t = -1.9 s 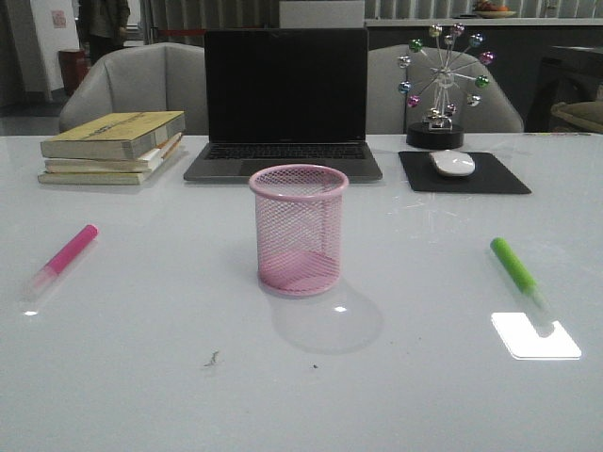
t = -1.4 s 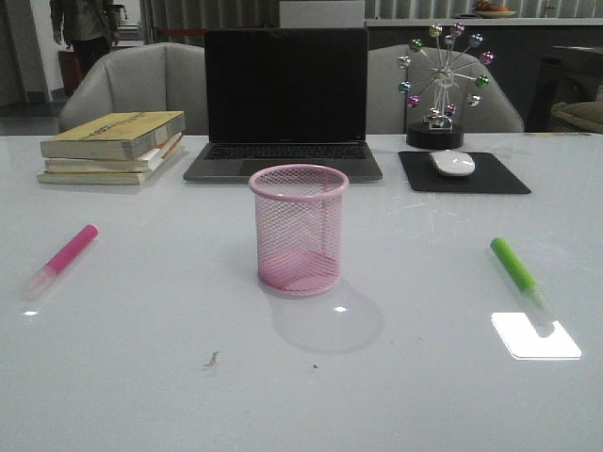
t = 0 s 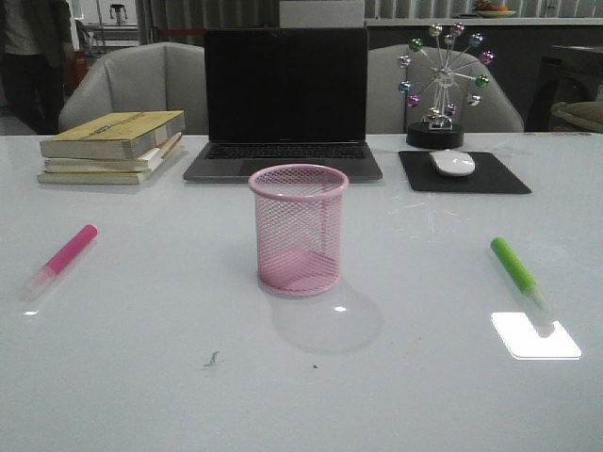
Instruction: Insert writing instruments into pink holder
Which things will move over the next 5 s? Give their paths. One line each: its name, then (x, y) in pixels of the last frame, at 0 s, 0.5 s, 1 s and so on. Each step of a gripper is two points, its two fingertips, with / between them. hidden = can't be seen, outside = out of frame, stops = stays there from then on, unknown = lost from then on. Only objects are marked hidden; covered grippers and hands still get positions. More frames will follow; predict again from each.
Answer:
green highlighter pen: (522, 279) (522, 279) (522, 279) (522, 279) (522, 279) (522, 279) (524, 279) (525, 278) (502, 210) (434, 66) (346, 103)
robot's right gripper: outside outside outside outside (572, 163)/outside (504, 213)/(550, 215) (488, 258)/(532, 259) (488, 275)/(527, 276) (488, 253)/(514, 253) outside (271, 57)/(298, 57)

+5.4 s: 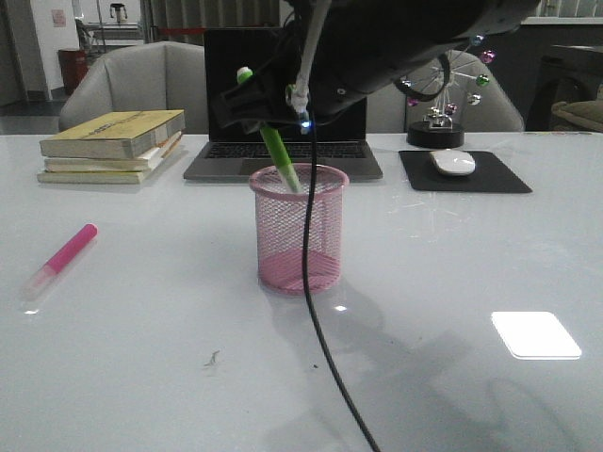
green highlighter pen: (272, 135) (287, 192) (295, 210) stops
pink highlighter pen: (59, 262) (59, 262) (59, 262) (59, 262) (59, 262) (59, 262) (59, 262) (59, 262) (58, 262) (57, 263) (47, 267)
robot's left gripper: outside outside outside outside outside outside outside/(25, 141) outside/(44, 208) (45, 240)/(87, 241) (62, 253)/(101, 255) (76, 255)/(94, 256)
robot's right gripper: (250, 122)/(273, 117) (251, 147)/(280, 139) (319, 94)/(355, 88) (583, 35)/outside outside outside outside outside outside outside outside

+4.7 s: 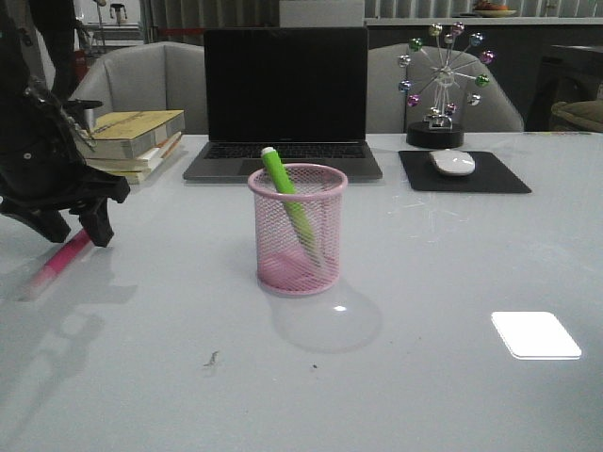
pink highlighter pen: (57, 264) (40, 269) (105, 87) (191, 114) (277, 142) (311, 200) (313, 206) stops
robot's left gripper: (66, 257)/(101, 258) (76, 246)/(94, 246) (139, 48)/(157, 48) outside (323, 86)/(343, 84) (310, 71)/(362, 67) outside outside outside stops

